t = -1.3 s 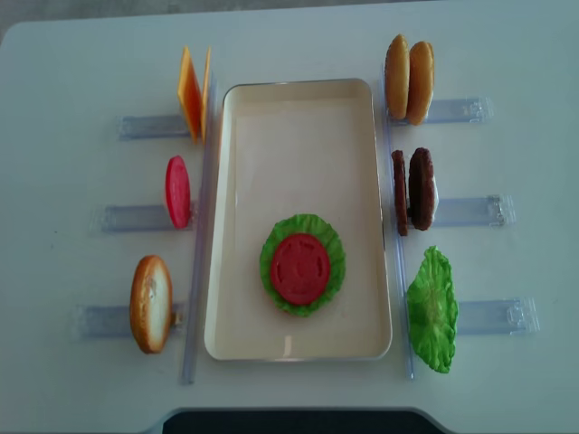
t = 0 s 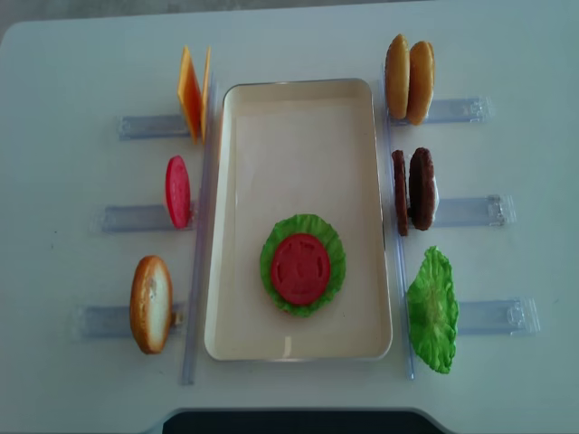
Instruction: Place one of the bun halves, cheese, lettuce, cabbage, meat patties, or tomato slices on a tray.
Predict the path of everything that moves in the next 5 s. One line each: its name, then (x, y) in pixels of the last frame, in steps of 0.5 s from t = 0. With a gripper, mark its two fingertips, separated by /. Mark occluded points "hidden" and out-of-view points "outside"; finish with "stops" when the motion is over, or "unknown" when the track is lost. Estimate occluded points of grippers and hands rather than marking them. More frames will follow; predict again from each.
brown meat patty: (399, 193) (399, 193) (399, 193) (399, 193) (399, 193) (399, 193) (401, 193) (404, 191) (382, 189) (313, 266) (279, 243)
black robot gripper: outside outside (409, 172)/(425, 175) (396, 170)/(420, 169) (381, 173)/(413, 169) (382, 188)/(412, 183) (389, 195)/(412, 191) (398, 194)/(409, 192) (380, 187)/(388, 188) (304, 267)/(301, 265) (281, 247)/(276, 242)

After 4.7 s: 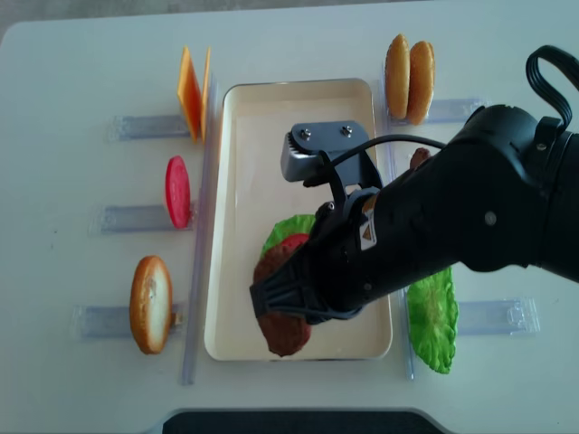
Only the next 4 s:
brown meat patty: (282, 300) (276, 204) (289, 250) (295, 270) stops
black robot gripper: (271, 302)/(262, 299) (289, 209)/(285, 202) (296, 253)/(294, 247) (300, 270)/(298, 265) (303, 271)/(299, 261) (356, 272)/(355, 260) (478, 270)/(487, 266) outside outside

